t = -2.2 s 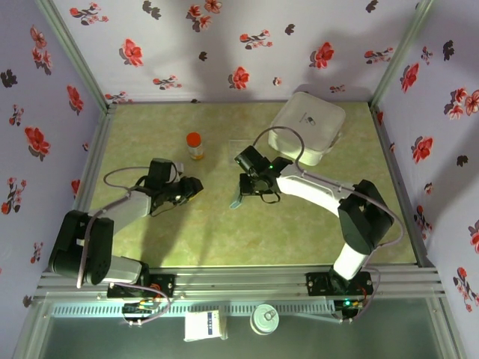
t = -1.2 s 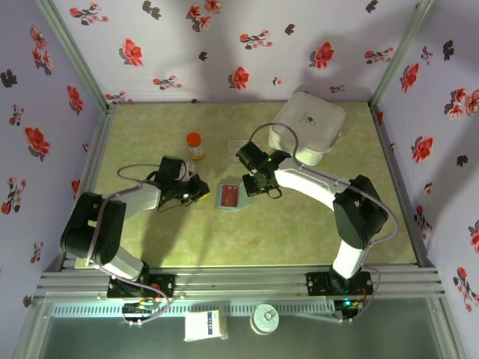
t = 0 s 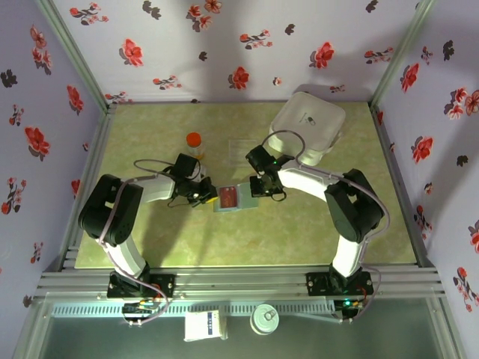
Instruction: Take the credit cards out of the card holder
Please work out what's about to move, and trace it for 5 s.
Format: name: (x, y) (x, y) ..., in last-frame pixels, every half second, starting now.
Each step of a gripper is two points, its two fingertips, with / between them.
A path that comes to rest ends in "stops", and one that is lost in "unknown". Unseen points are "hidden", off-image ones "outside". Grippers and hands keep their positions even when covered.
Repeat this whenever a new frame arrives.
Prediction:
robot's left gripper: (217, 197)/(217, 197) (214, 197)/(214, 197) (213, 197)/(213, 197) (213, 197)/(213, 197) (213, 198)/(213, 198) (213, 197)/(213, 197) (214, 195)/(214, 195) (215, 191)/(215, 191) (222, 192)/(222, 192) (225, 190)/(229, 188) (222, 196)/(227, 194)
robot's right gripper: (261, 192)/(261, 192) (261, 196)/(261, 196) (262, 195)/(262, 195) (263, 195)/(266, 195) (267, 195)/(276, 195) (271, 195)/(280, 195) (273, 200)/(284, 199) (274, 196)/(285, 195) (252, 187)/(264, 186) (251, 197)/(266, 198) (249, 197)/(262, 197)

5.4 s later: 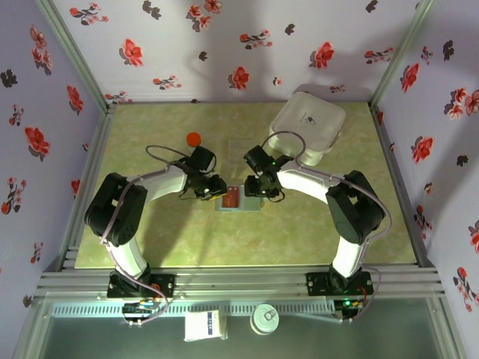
robot's right gripper: (250, 193)/(262, 193) (244, 191)/(255, 192) (233, 189)/(239, 191) (231, 193)/(236, 194) (232, 193)/(237, 194) (235, 194)/(240, 195) (236, 191)/(241, 192) (233, 194)/(238, 195) (234, 196)/(239, 197) (236, 197)/(241, 198) (238, 197)/(243, 197)

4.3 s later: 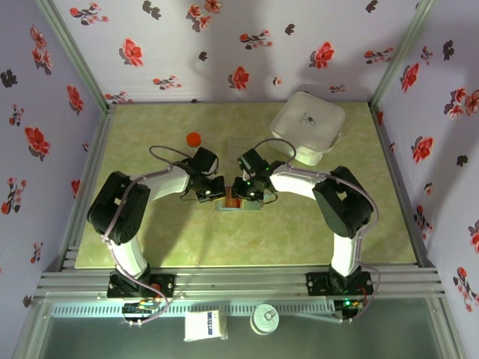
red credit card: (233, 197) (236, 197) (236, 197) (236, 197) (235, 197) (234, 197) (235, 195) (242, 191) (245, 177) (249, 167) (245, 153)
robot's left gripper: (224, 196)/(224, 196) (224, 196)/(224, 196) (225, 194)/(225, 194) (226, 197)/(226, 197) (226, 197)/(226, 197) (226, 197)/(226, 197) (226, 197)/(226, 197) (226, 197)/(226, 197) (220, 183)/(220, 183) (207, 178)/(207, 178) (199, 178)/(199, 178)
robot's right gripper: (234, 196)/(240, 197) (239, 197)/(244, 197) (241, 194)/(248, 195) (239, 194)/(246, 195) (239, 195)/(244, 196) (238, 194)/(241, 195) (240, 193)/(241, 194) (249, 188)/(249, 188) (249, 173)/(249, 173) (249, 164)/(249, 163) (245, 151)/(245, 151)

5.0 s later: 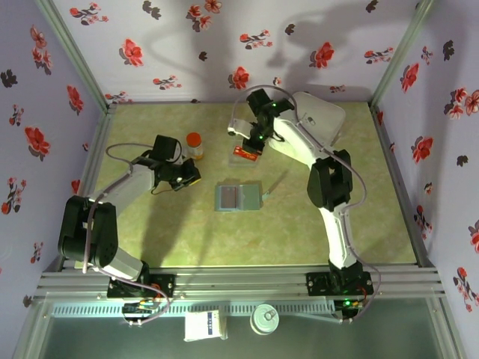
red credit card: (245, 153) (245, 150) (243, 155) (241, 163) (238, 167) stops
robot's left gripper: (199, 178)/(199, 178) (196, 178)/(196, 178) (196, 179)/(196, 179) (196, 179)/(196, 179) (197, 179)/(197, 179) (199, 178)/(199, 178) (212, 185)/(212, 185) (219, 193)/(219, 193) (218, 196)/(218, 196) (218, 196)/(218, 196) (216, 199)/(216, 199)
robot's right gripper: (245, 150)/(245, 150) (244, 147)/(244, 147) (242, 152)/(242, 152) (238, 161)/(238, 161) (235, 167)/(236, 163) (239, 154)/(241, 151) (243, 162)/(246, 161) (245, 177)/(248, 177) (248, 174)/(252, 175) (245, 172)/(247, 172) (231, 189)/(236, 191)

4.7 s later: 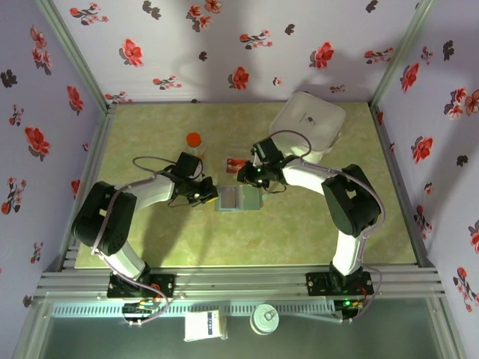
robot's left gripper: (217, 197)/(217, 197) (216, 201)/(216, 201) (216, 201)/(216, 201) (216, 201)/(216, 201) (215, 198)/(215, 198) (218, 193)/(218, 193) (224, 193)/(227, 191) (226, 197)/(230, 195) (229, 193)/(231, 192) (240, 188)/(243, 186) (250, 190)/(255, 187)
robot's right gripper: (239, 179)/(243, 181) (228, 191)/(233, 193) (228, 196)/(233, 197) (233, 197)/(237, 198) (235, 197)/(239, 199) (235, 197)/(239, 198) (235, 197)/(239, 198) (235, 197)/(239, 198) (236, 193)/(240, 195) (251, 184)/(255, 185) (257, 184)/(263, 187)

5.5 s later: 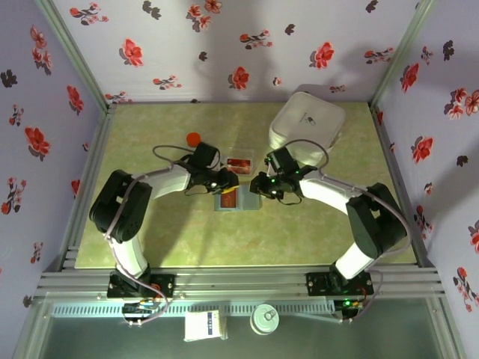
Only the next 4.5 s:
robot's left gripper: (234, 187)/(239, 185) (218, 191)/(221, 189) (219, 189)/(220, 189) (222, 190)/(222, 190) (222, 192)/(222, 192) (222, 194)/(222, 194) (221, 194)/(221, 194) (226, 192)/(226, 192) (223, 195)/(223, 195) (223, 196)/(223, 196)
robot's right gripper: (252, 190)/(257, 192) (237, 189)/(243, 191) (235, 192)/(240, 193) (232, 189)/(237, 190) (231, 190)/(236, 191) (231, 193)/(235, 194) stops

